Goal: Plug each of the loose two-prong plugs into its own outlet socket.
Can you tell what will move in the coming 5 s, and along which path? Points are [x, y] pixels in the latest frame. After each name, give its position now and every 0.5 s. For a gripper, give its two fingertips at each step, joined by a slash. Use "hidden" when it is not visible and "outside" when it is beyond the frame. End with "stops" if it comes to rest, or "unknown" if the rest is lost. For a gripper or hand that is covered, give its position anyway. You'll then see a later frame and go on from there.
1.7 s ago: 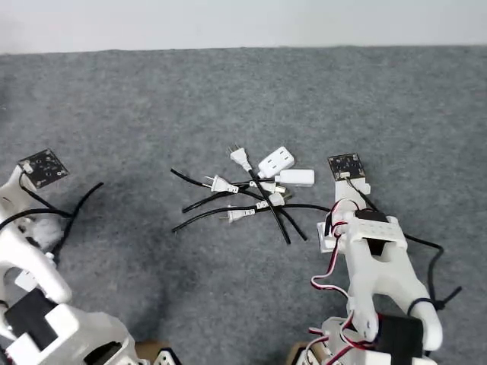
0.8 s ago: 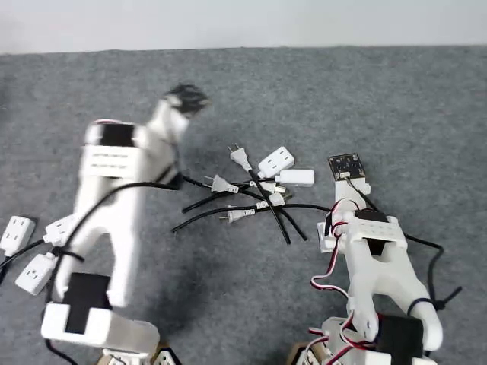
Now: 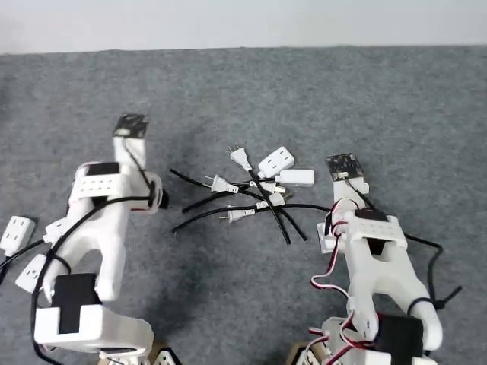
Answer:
white plug with straight black cord: [261, 193] [261, 193] [261, 193] [265, 199] [270, 205] [277, 207] [283, 200] [296, 185] [296, 188] stops
white plug with curved black cord: [257, 200] [257, 200] [257, 200] [264, 204] [270, 208] [278, 207] [280, 192] [345, 149] [441, 180] [449, 207] [436, 218]
white plug with curved black cord: [280, 209] [280, 209] [280, 209] [282, 214] [285, 218] [286, 223] [294, 249] stops
white brass-pronged plug with black cord: [231, 184] [231, 184] [231, 184] [233, 190] [236, 196] [244, 197] [247, 181] [339, 143] [428, 166] [435, 187] [417, 199]
white plug with curved black cord: [231, 210] [231, 210] [231, 210] [235, 208] [240, 205] [247, 199] [248, 178] [342, 141] [431, 161] [439, 186] [429, 192]
white outlet socket with black cord: [245, 181] [245, 181] [245, 181] [247, 188] [250, 195] [254, 202] [257, 207] stops
white outlet socket with black cord: [259, 180] [259, 180] [259, 180] [262, 188] [266, 195] [274, 207] [282, 217] stops
left gripper: [131, 194]/[166, 201] [120, 204]/[160, 204] [105, 208]/[144, 197] [102, 208]/[141, 196] [99, 208]/[137, 195] [99, 207]/[137, 193] stops
right gripper: [342, 220]/[335, 221] [336, 172]/[320, 189] [278, 171]/[270, 205] [274, 180]/[269, 206] [270, 189]/[268, 206] [274, 194]/[274, 206] [280, 181]/[281, 192] [365, 151]/[363, 161] [453, 176]/[447, 186] [456, 197]/[448, 207] [412, 178]/[404, 192]

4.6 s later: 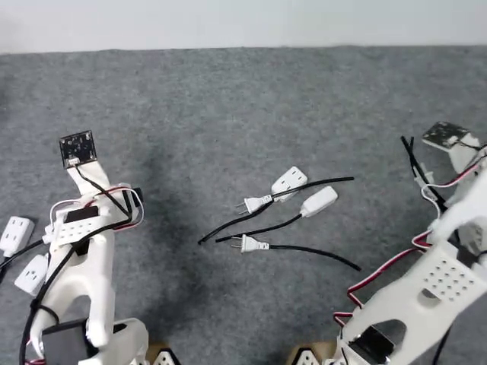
white plug with straight black cord: [295, 189] [295, 189] [295, 189] [295, 189] [294, 187] [302, 190] [309, 195] [309, 195] [309, 195] [319, 194] [332, 194]
white plug with curved black cord: [445, 211] [433, 220] [426, 225] stops
white brass-pronged plug with black cord: [432, 190] [413, 201] [401, 208] stops
white plug with curved black cord: [437, 190] [427, 193] [422, 195] stops
white outlet socket with black cord: [257, 207] [257, 207] [257, 207] [257, 207] [257, 207] [257, 207] [257, 207] [257, 207] [257, 207] [261, 210] [265, 215]
white outlet socket with black cord: [282, 217] [282, 217] [282, 217] [282, 217] [282, 217] [282, 217] [282, 217] [282, 217] [282, 217] [286, 221] [291, 225]
right gripper: [452, 201]/[444, 210] [403, 173]/[394, 187] [356, 161]/[349, 179] [315, 175]/[312, 192] [314, 178]/[313, 188] [360, 179]/[358, 187] [401, 176]/[397, 189] [317, 192]/[320, 216] [285, 202]/[290, 226] [287, 202]/[292, 221] [293, 201]/[297, 214]

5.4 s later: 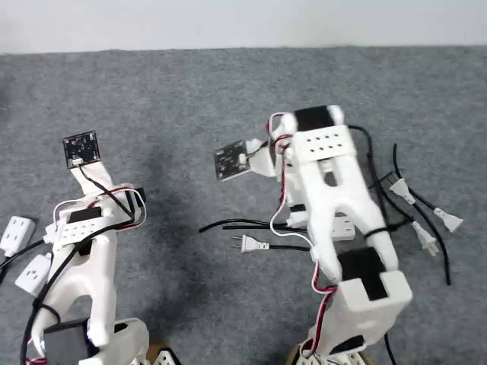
white plug with straight black cord: [342, 194] [438, 204] [434, 212] stops
white outlet socket with black cord: [269, 218] [269, 218] [269, 218] [269, 218] [266, 218] [219, 228] [208, 230] [208, 230] [209, 228] [209, 224] [176, 213]
white outlet socket with black cord: [295, 229] [295, 229] [295, 229] [295, 229] [295, 229] [293, 234] [292, 235] [292, 235] [296, 218] [287, 210] [275, 213]
left gripper: [103, 205]/[142, 192] [103, 205]/[142, 192] [103, 205]/[142, 192] [105, 204]/[144, 192] [105, 204]/[145, 192] [105, 204]/[145, 192] [105, 204]/[145, 192] [174, 190]/[209, 204] [210, 202]/[237, 221] [232, 210]/[249, 229] [204, 197]/[216, 211]
right gripper: [298, 199]/[301, 208] [390, 188]/[389, 198] [401, 189]/[396, 201] [346, 191]/[342, 210] [324, 197]/[325, 214] [270, 206]/[277, 225] [297, 187]/[300, 210] [359, 211]/[346, 232] [367, 212]/[353, 231] stops

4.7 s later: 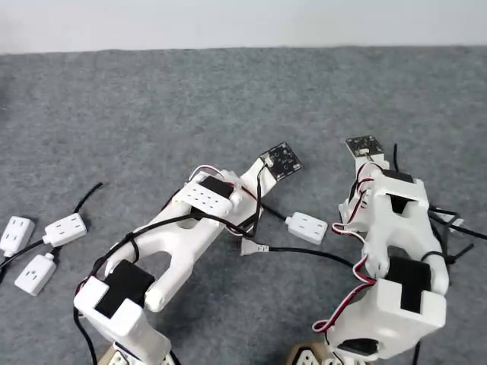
white outlet socket with black cord: [208, 223] [155, 207] [66, 220] [10, 237] [15, 248] [17, 253] stops
white outlet socket with black cord: [275, 213] [275, 213] [275, 213] [275, 213] [275, 213] [275, 213] [275, 213] [275, 214] [252, 231] [229, 231] [214, 224]
left gripper: [232, 211]/[244, 225] [186, 187]/[198, 202] [89, 199]/[103, 213] [29, 209]/[50, 225] [45, 202]/[81, 226] [82, 215]/[126, 231] [107, 231]/[152, 238] [115, 230]/[160, 237] stops
right gripper: [370, 213]/[356, 230] [370, 213]/[356, 230] [370, 213]/[356, 230] [369, 213]/[355, 230] [367, 213]/[354, 230] [344, 206]/[330, 226] [313, 208]/[305, 233] [306, 217]/[301, 239] [289, 228]/[290, 248] [270, 223]/[273, 243] [257, 217]/[260, 238]

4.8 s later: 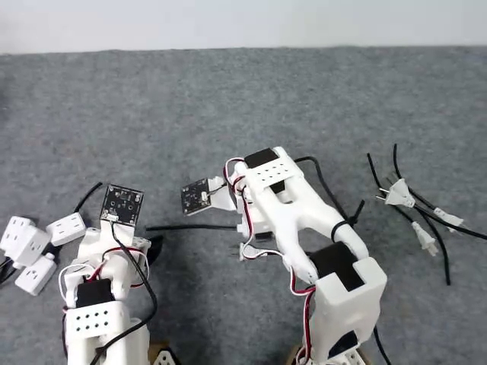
white plug with curved black cord: [292, 255] [292, 255] [292, 255] [292, 259] [293, 266] [295, 269] [297, 271] [298, 270] [293, 267] [292, 266] [285, 264]
white outlet socket with black cord: [218, 227] [209, 218] [211, 220] [208, 234] [209, 248] hidden hidden hidden hidden hidden hidden
right gripper: [260, 217]/[264, 238] [252, 217]/[253, 237] [249, 225]/[251, 250] [246, 236]/[249, 257] [246, 247]/[250, 266] [247, 259]/[251, 275] [248, 266]/[251, 278] [248, 266]/[251, 278] [241, 261]/[245, 273] [239, 260]/[243, 272] [229, 260]/[232, 272]

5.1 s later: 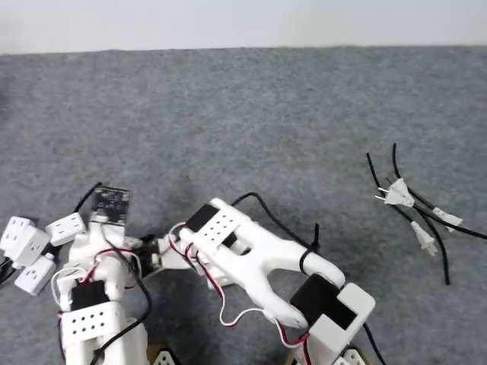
white plug with curved black cord: [283, 263] [288, 250] [287, 257] [289, 257] [295, 257] [300, 257] hidden hidden hidden hidden hidden
left gripper: [108, 231]/[153, 236] [90, 227]/[135, 224] [87, 227]/[132, 222] [87, 227]/[132, 222] [87, 227]/[132, 222] [87, 227]/[132, 222] [104, 224]/[149, 225] [144, 218]/[189, 225] [191, 211]/[237, 221] [196, 211]/[241, 223] [198, 210]/[242, 223]
right gripper: [227, 260]/[230, 272] [232, 239]/[234, 251] [228, 250]/[231, 262] [229, 250]/[232, 263] [240, 251]/[242, 264] [247, 252]/[247, 264] [251, 249]/[249, 261] [262, 241]/[258, 252] [279, 232]/[271, 241] [269, 234]/[261, 243] [263, 231]/[255, 240]

